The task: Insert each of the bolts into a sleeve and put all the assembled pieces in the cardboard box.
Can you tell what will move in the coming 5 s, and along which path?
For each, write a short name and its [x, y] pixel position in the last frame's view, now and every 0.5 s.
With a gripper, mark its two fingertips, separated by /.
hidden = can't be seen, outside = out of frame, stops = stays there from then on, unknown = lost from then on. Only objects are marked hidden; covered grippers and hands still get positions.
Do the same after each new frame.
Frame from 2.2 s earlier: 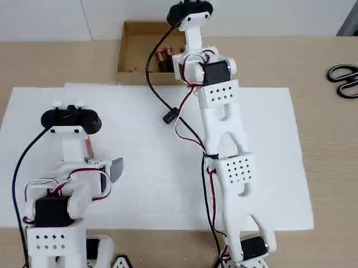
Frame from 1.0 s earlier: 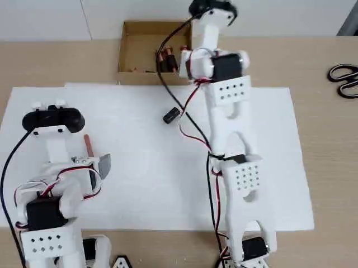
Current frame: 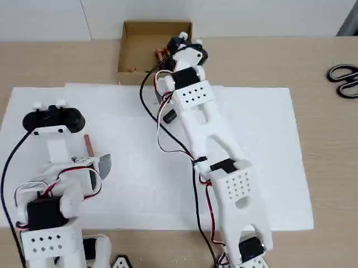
black sleeve: [171, 116] [170, 117] [170, 118] [177, 116] [191, 115] [202, 132] [205, 136] [208, 140] stops
left gripper: [76, 159]/[110, 155] [76, 159]/[110, 155] [76, 159]/[110, 155] [76, 159]/[110, 155] [77, 158]/[111, 155] [83, 157]/[117, 156] stops
right gripper: [177, 107]/[161, 103] [170, 119]/[158, 108] [169, 122]/[161, 111] [176, 120]/[171, 111] [191, 120]/[185, 110] [200, 137]/[195, 128] [204, 142]/[199, 132] [208, 146]/[203, 136] stops

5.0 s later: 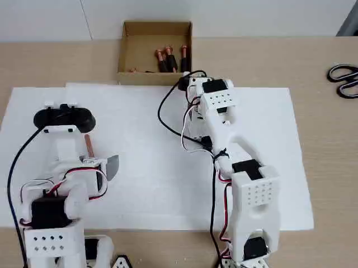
black sleeve: [209, 141] [210, 141] [214, 138] [230, 130] [233, 133] [233, 135] [233, 135] [233, 137] [233, 140] stops
copper bolt: [90, 151] [90, 151] [90, 151] [90, 151] [90, 151] [89, 152] [88, 152] [97, 141] [109, 128] [121, 133] [129, 143]
left gripper: [83, 157]/[118, 156] [83, 157]/[118, 156] [74, 157]/[109, 153] [67, 147]/[95, 145] [76, 152]/[98, 150] [80, 154]/[97, 152] [83, 154]/[94, 152] [93, 142]/[101, 144] [105, 128]/[110, 134] [114, 131]/[115, 138] [122, 140]/[122, 147]
right gripper: [209, 147]/[204, 137] [210, 147]/[205, 137] [214, 143]/[209, 133] [231, 134]/[224, 126] [234, 138]/[227, 129] [234, 139]/[227, 131] [234, 139]/[227, 131] [234, 141]/[227, 133] [234, 144]/[227, 136] stops

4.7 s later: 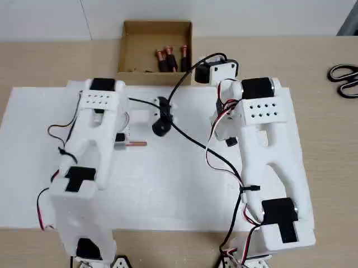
black sleeve: [234, 141] [234, 141] [234, 141] [243, 136] [248, 135] [249, 138] stops
left gripper: [120, 141]/[120, 148] [123, 139]/[124, 146] [110, 108]/[123, 113] [91, 109]/[115, 108] [98, 130]/[122, 121] [110, 144]/[131, 126] [111, 147]/[131, 126] [114, 150]/[130, 132] [118, 152]/[129, 137] [119, 154]/[129, 141] [118, 146]/[125, 138]
right gripper: [235, 145]/[228, 137] [235, 145]/[228, 137] [235, 145]/[228, 137] [245, 139]/[236, 132] [250, 138]/[241, 132] [251, 141]/[242, 135] stops

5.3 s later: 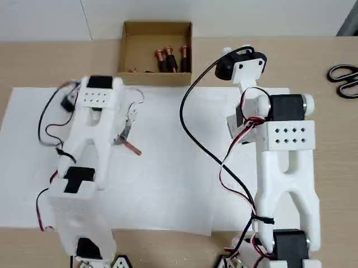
black sleeve: [249, 139] [249, 139] [249, 139] [249, 139] [249, 139] [249, 139] hidden hidden [221, 137] [194, 137] [191, 131]
copper bolt: [126, 143] [116, 143] [115, 147] [117, 149] [117, 147] [114, 131] [105, 133] [97, 131] [92, 114] [129, 101] [131, 95]
left gripper: [117, 142]/[124, 137] [112, 139]/[119, 138] [112, 140]/[120, 140] [114, 142]/[122, 143] [114, 142]/[122, 142] [111, 125]/[119, 126] [102, 123]/[111, 123] [94, 124]/[105, 123] [88, 118]/[101, 113] [124, 104]/[136, 102] [126, 97]/[139, 94]
right gripper: [251, 142]/[242, 136] [251, 142]/[242, 136] [251, 142]/[242, 136] [251, 142]/[242, 136] [251, 142]/[242, 136] [251, 142]/[242, 136] [243, 137]/[233, 134] [233, 135]/[222, 135] [226, 136]/[215, 140] [199, 135]/[187, 140] [196, 129]/[185, 135]

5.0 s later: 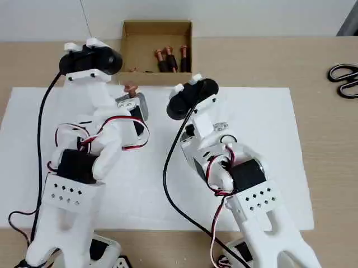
black sleeve: [191, 131] [201, 144] [201, 146] [191, 155] hidden hidden hidden hidden hidden hidden hidden
copper bolt: [131, 95] [134, 96] [152, 99] [160, 99] [166, 97] [172, 94] [174, 99] [174, 104] stops
left gripper: [126, 97]/[139, 94] [130, 97]/[143, 95] [148, 101]/[159, 100] [155, 102]/[167, 101] [161, 99]/[173, 98] [167, 96]/[178, 95] [169, 100]/[181, 100] [170, 107]/[181, 105] [171, 106]/[182, 104] [171, 107]/[183, 104] [171, 109]/[183, 108]
right gripper: [196, 129]/[185, 135] [206, 141]/[195, 147] [206, 142]/[194, 148] [196, 150]/[184, 157] [195, 146]/[184, 153] [194, 142]/[183, 148] [194, 139]/[183, 146] stops

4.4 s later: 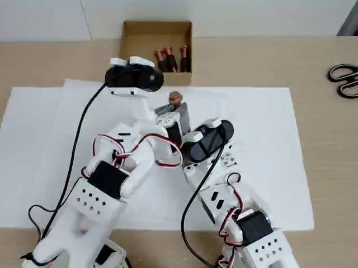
copper bolt: [176, 103] [176, 105] [176, 107] [178, 109] [180, 114] [183, 122] [184, 127] [184, 130] hidden hidden hidden
left gripper: [171, 106]/[183, 104] [171, 109]/[183, 107] [172, 111]/[184, 110] [174, 114]/[186, 112] [176, 118]/[188, 117] [178, 126]/[190, 125] [178, 131]/[191, 132] [178, 134]/[191, 134] [178, 136]/[194, 137] [176, 136]/[200, 140] [156, 127]/[182, 130]

